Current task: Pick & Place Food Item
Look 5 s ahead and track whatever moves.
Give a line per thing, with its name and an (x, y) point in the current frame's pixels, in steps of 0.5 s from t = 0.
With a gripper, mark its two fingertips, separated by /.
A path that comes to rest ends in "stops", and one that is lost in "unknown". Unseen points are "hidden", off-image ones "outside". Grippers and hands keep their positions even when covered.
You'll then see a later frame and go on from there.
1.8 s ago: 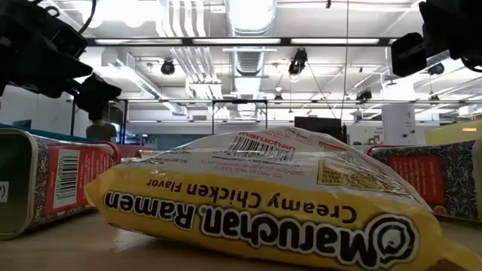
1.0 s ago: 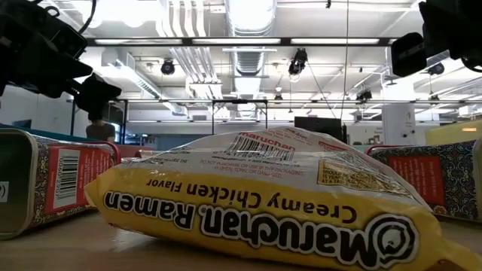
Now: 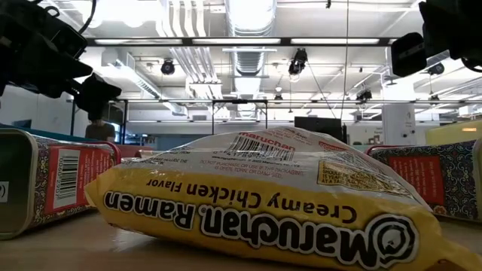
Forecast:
robot's left gripper: (118, 93)/(89, 73) (118, 93)/(89, 73) (120, 93)/(92, 71) (134, 82)/(131, 45) (136, 57)/(131, 21) (136, 50)/(134, 16) (139, 44)/(138, 10) (139, 47)/(138, 14) (139, 48)/(139, 15) stops
robot's right gripper: (426, 4)/(422, 6) (426, 4)/(422, 6) (395, 18)/(393, 19) (375, 7)/(374, 9) outside outside outside (284, 33)/(285, 34) (277, 71)/(277, 71) (277, 77)/(278, 77) (280, 81)/(281, 82)

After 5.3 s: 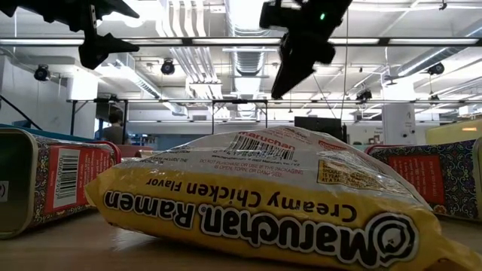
blue and white food packet: hidden hidden hidden hidden (262, 128) (299, 105) (334, 115) (356, 142) (358, 151) hidden hidden
robot's left gripper: (139, 50)/(140, 18) (138, 51)/(140, 19) (136, 56)/(138, 24) (136, 56)/(138, 25) (136, 56)/(138, 25) (136, 56)/(138, 25) (136, 56)/(138, 25) (136, 57)/(138, 26) (136, 57)/(138, 26) (136, 57)/(138, 26) (143, 59)/(149, 27)
robot's right gripper: (273, 102)/(272, 98) (268, 146)/(255, 136) (270, 171)/(261, 163) (266, 163)/(266, 163) (266, 103)/(266, 103) (296, 72)/(296, 72) (334, 97)/(334, 97) (352, 126)/(352, 126) (356, 135)/(356, 135) (353, 136)/(357, 132) (351, 134)/(358, 130)

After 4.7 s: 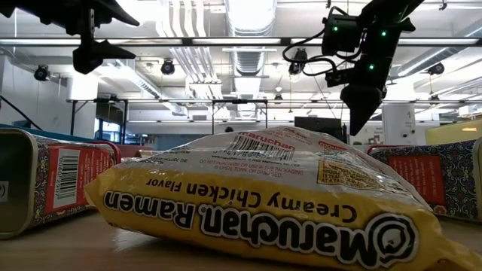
spice jar with brown lid: (154, 160) (154, 160) (154, 160) (154, 160) (154, 160) (154, 160) (154, 160) (157, 156) (165, 149) (174, 141) (203, 102)
robot's left gripper: (135, 58)/(139, 26) (149, 64)/(157, 36) (162, 81)/(177, 64) (157, 120)/(176, 108) (165, 133)/(182, 127) (164, 150)/(179, 148) (170, 152)/(184, 150) (163, 172)/(177, 172) (168, 173)/(178, 172) (177, 158)/(191, 151) (217, 100)/(230, 81)
robot's right gripper: (352, 136)/(357, 131) (350, 129)/(358, 126) (349, 116)/(358, 115) (348, 117)/(357, 117) (348, 117)/(357, 117) (348, 117)/(356, 116) (345, 116)/(354, 116) (344, 116)/(353, 115) (342, 115)/(351, 115) (342, 115)/(351, 115) (308, 92)/(320, 97)

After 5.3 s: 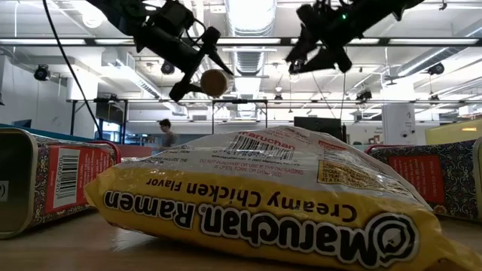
spice jar with brown lid: (214, 83) (226, 67) (232, 41) (238, 16) (241, 0) hidden hidden hidden hidden hidden hidden
robot's left gripper: (220, 95)/(233, 75) (229, 79)/(238, 58) (243, 40)/(246, 15) (243, 16)/outside (244, 0)/outside outside stops
robot's right gripper: (285, 62)/(297, 72) (276, 36)/(287, 49) (271, 11)/(281, 32) outside/(277, 6) outside/(263, 7) outside/(246, 0) outside/(252, 3) outside/(253, 2) outside outside outside/(252, 11)

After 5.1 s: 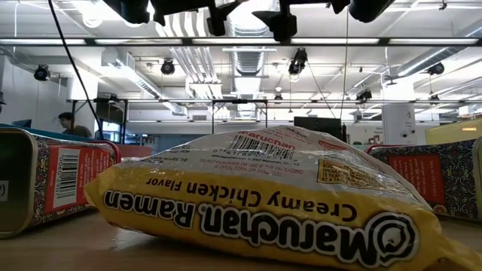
spice jar with brown lid: hidden hidden hidden hidden hidden hidden (292, 0) (347, 5) (418, 8) (456, 29) (480, 64)
robot's left gripper: outside outside outside outside outside outside outside outside (202, 0)/outside (190, 0)/outside outside
robot's right gripper: outside/(251, 12) outside/(245, 2) outside/(240, 9) outside/(241, 6) outside/(240, 0) outside outside outside outside outside outside

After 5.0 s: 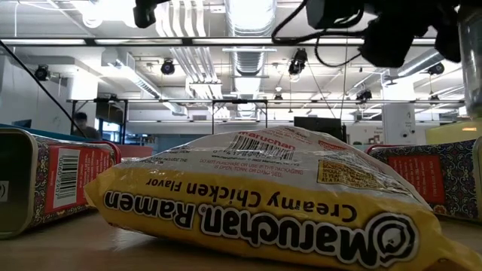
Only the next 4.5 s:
spice jar with brown lid: (480, 64) (480, 94) (478, 105) (472, 112) (468, 117) stops
robot's left gripper: outside (180, 0)/outside (180, 1)/outside (180, 1)/outside (180, 1)/outside (180, 1)/outside (180, 5)/outside (173, 19)/outside (173, 24)/outside (167, 31)/(173, 2)
robot's right gripper: outside outside outside outside outside (477, 21)/outside (412, 47)/(447, 73) (336, 90)/(375, 116) (291, 128)/(335, 136) (289, 157)/(339, 155)

